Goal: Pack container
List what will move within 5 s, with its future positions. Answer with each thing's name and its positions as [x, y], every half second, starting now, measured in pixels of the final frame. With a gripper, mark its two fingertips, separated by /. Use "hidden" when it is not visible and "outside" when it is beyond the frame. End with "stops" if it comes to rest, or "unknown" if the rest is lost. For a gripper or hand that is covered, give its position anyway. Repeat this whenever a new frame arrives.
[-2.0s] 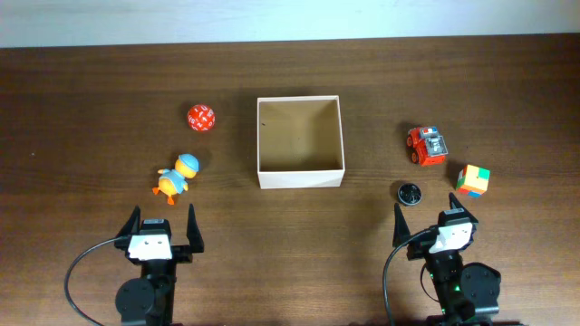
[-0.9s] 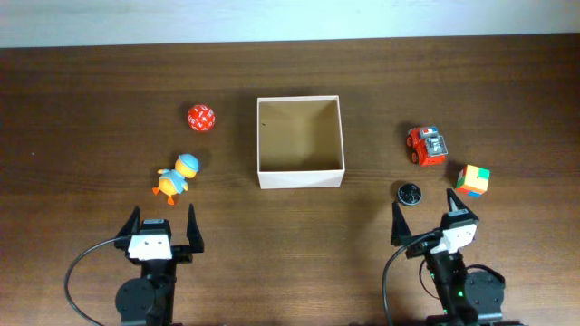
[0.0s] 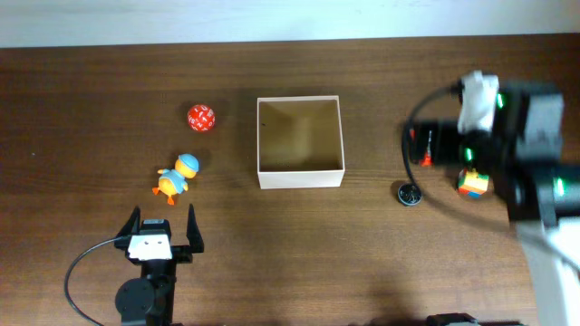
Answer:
red toy truck: [427, 146] [427, 146] [427, 146] [427, 146] [428, 146] [427, 140] [420, 109] [395, 90] [345, 103] [295, 117] [279, 125]
robot's right gripper: [406, 127]/[457, 124] [429, 123]/[475, 116] [417, 147]/[456, 145] [407, 152]/[441, 151] [413, 151]/[434, 150] [420, 149]/[436, 148] [423, 119]/[440, 119] [362, 80]/[369, 77] [267, 104]/[279, 96] [275, 113]/[291, 111] [270, 125]/[285, 124]

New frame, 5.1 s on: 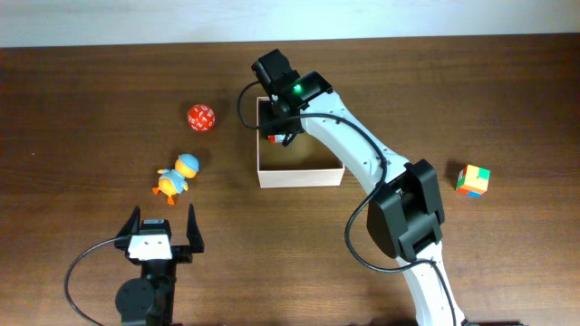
robot's right gripper: [269, 124]/[283, 123] [263, 123]/[286, 122] [280, 124]/[303, 121] [294, 120]/[314, 117] [280, 128]/[299, 123] [281, 127]/[301, 122] [300, 119]/[321, 114] [341, 73]/[370, 68] [447, 91]/[479, 96] [469, 171]/[496, 185] [458, 174]/[484, 183]

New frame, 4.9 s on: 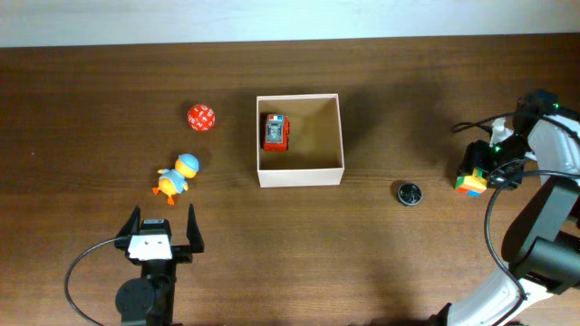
multicolored puzzle cube: [472, 180] [471, 180] [469, 179] [463, 161] [459, 150] hidden hidden hidden [318, 126] stops
robot's right gripper: [458, 174]/[484, 184] [457, 172]/[483, 179] [457, 179]/[476, 184] [456, 176]/[473, 181] [439, 119]/[451, 123] [319, 98]/[331, 92] [301, 104]/[321, 101] [310, 121]/[328, 119] [312, 124]/[334, 122] [307, 121]/[321, 120] [300, 128]/[303, 127]

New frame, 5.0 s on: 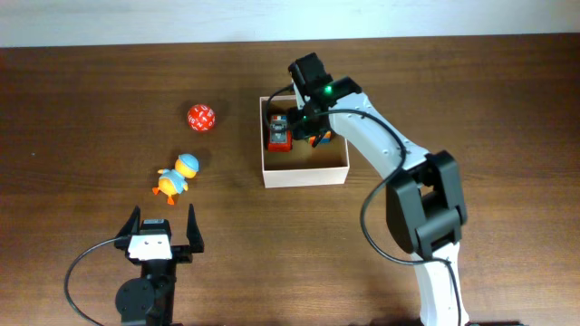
robot's right gripper: [300, 128]/[303, 127] [298, 130]/[301, 129] [306, 123]/[309, 122] [302, 118]/[307, 117] [331, 102]/[367, 93] [375, 104]/[419, 99] [389, 172]/[437, 175] [393, 195]/[429, 205] [392, 196]/[423, 201] [399, 194]/[422, 195] [403, 193]/[419, 194]

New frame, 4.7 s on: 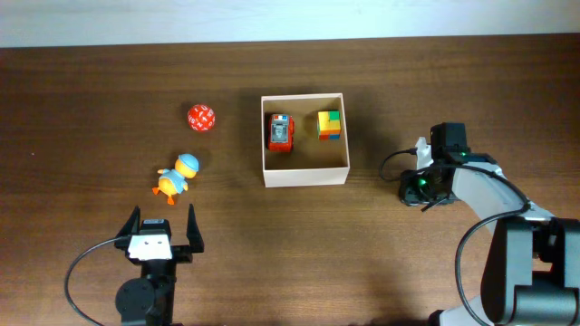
small black round cap: [411, 194] hidden hidden hidden hidden hidden hidden hidden hidden hidden [306, 135]
robot's right gripper: [401, 194]/[420, 195] [401, 193]/[418, 194] [382, 121]/[396, 119] [304, 114]/[319, 107] [297, 127]/[312, 123] [296, 122]/[312, 118] [297, 128]/[312, 125] [297, 127]/[313, 124] [295, 126]/[314, 122] [295, 127]/[314, 123] [300, 85]/[327, 80]

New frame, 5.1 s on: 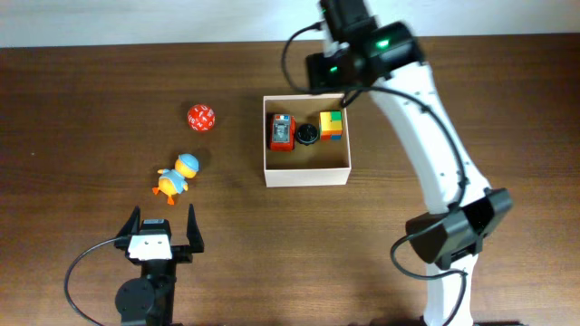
yellow and blue toy duck: [177, 177] [177, 177] [177, 177] [177, 177] [177, 177] [177, 177] [177, 178] [178, 179] [180, 175] [181, 156] [215, 133]
robot's left gripper: [139, 208]/[189, 206] [139, 208]/[189, 206] [133, 209]/[184, 205] [115, 194]/[171, 188] [139, 164]/[187, 162] [157, 172]/[199, 169] [169, 178]/[195, 178] [170, 187]/[192, 187] [179, 186]/[179, 186] [175, 146]/[175, 146] [212, 128]/[213, 128]
robot's right gripper: [312, 80]/[341, 76] [436, 81]/[485, 95] [451, 98]/[500, 112] [490, 102]/[538, 123] stops

